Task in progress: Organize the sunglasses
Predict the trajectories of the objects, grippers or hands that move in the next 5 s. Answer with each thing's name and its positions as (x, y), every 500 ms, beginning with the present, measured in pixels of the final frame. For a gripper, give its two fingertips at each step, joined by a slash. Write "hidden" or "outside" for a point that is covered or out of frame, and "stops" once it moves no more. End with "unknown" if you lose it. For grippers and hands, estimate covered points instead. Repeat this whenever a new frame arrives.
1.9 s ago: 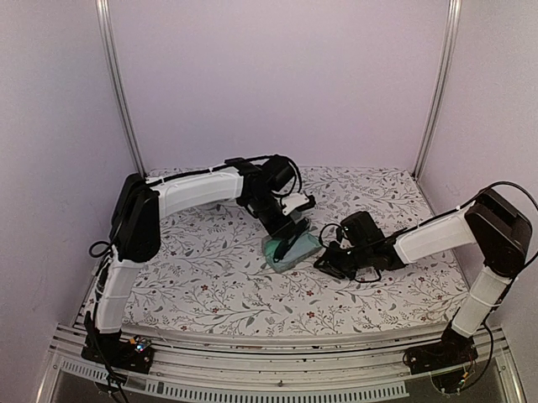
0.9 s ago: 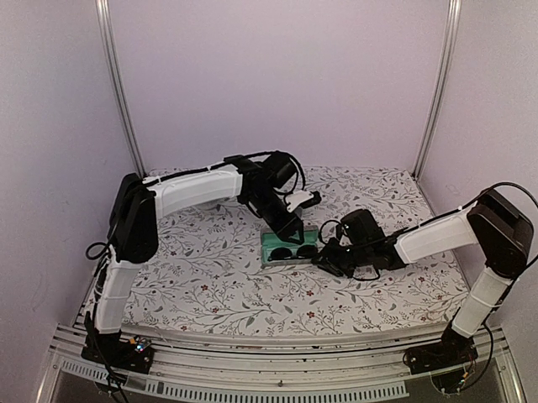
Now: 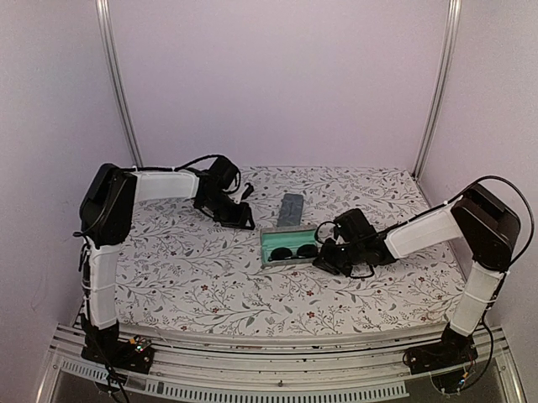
robot's left gripper: (244, 227)/(253, 228) (253, 239)/(260, 239) (262, 245)/(268, 245) stops
robot's right gripper: (315, 262)/(318, 264) (314, 245)/(320, 248) (306, 245)/(313, 251) (299, 248)/(303, 252) (297, 249)/(298, 250) (293, 248)/(293, 249) (292, 250)/(297, 257) (302, 254)/(307, 259) (304, 255)/(306, 257) (301, 253)/(304, 256) (299, 254)/(300, 255)

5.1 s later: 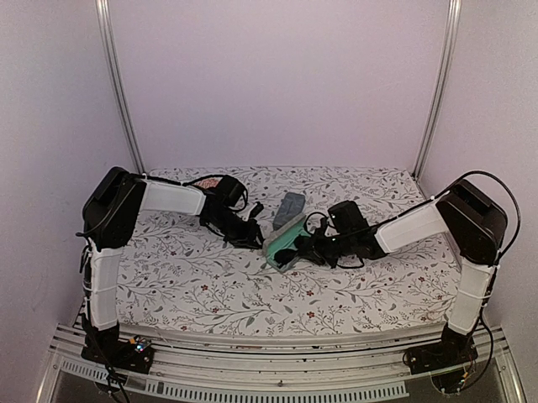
robot's left gripper: (259, 247)/(265, 247) (260, 248)/(266, 247) (259, 242)/(267, 241) (262, 231)/(272, 229) (262, 227)/(271, 222) (263, 230)/(272, 226) (266, 233)/(274, 230) (269, 235)/(276, 232) (273, 236)/(280, 234) (283, 248)/(293, 246) (275, 239)/(291, 238)
robot's right gripper: (299, 254)/(299, 254) (298, 253)/(299, 254) (308, 241)/(313, 246) (312, 247)/(316, 251) (306, 248)/(307, 249) (305, 246)/(308, 249) (304, 249)/(307, 251) (304, 255)/(305, 256) (300, 252)/(301, 253) (298, 250)/(299, 251) (305, 252)/(308, 254)

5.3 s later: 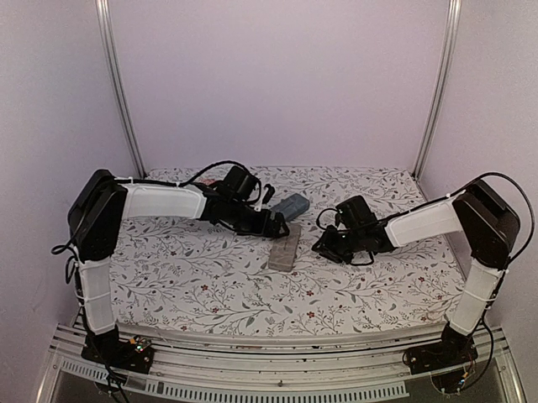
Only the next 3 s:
gray glasses case with green lining: (285, 247) (288, 245) (301, 239) (313, 231) stops
robot's left gripper: (263, 232)/(288, 234) (269, 251)/(296, 261) (278, 247)/(297, 258) (297, 230)/(313, 243) (292, 226)/(314, 243) (244, 170)/(274, 179) (143, 165)/(175, 161)
robot's right gripper: (313, 249)/(320, 253) (331, 256)/(340, 262) (338, 254)/(347, 260) (350, 249)/(358, 256) (354, 248)/(364, 256) (368, 203)/(388, 218) (402, 187)/(430, 201)

